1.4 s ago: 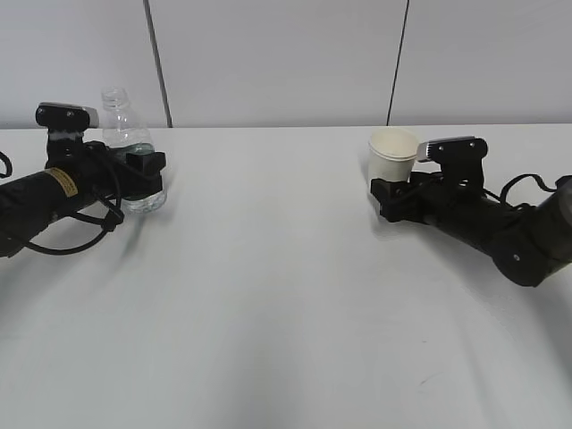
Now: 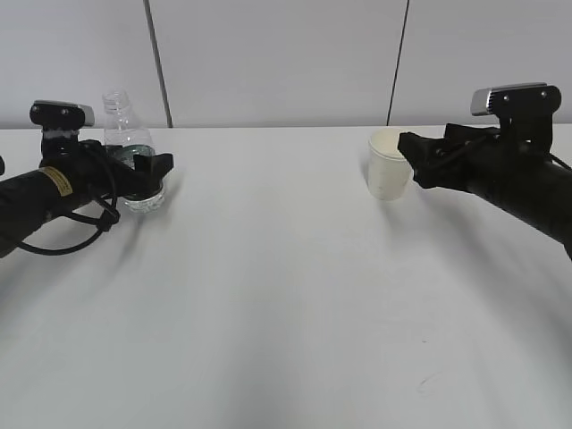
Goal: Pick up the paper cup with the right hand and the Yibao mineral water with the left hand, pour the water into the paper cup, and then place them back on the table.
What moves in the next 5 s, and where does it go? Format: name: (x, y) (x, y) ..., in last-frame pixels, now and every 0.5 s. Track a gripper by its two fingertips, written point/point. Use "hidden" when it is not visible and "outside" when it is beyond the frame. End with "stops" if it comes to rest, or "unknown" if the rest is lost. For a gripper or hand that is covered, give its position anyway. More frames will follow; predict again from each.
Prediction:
robot's left gripper: (134, 152)/(167, 159) (118, 104)/(155, 112) (82, 56)/(124, 62) (51, 13)/(99, 13) (28, 12)/(80, 7) (15, 25)/(68, 23) outside/(49, 49) (3, 47)/(58, 46) outside outside outside
robot's right gripper: (405, 142)/(445, 135) (412, 114)/(455, 106) (432, 55)/(479, 49) outside outside outside (488, 9)/(553, 8) (472, 12)/(536, 14) outside outside outside

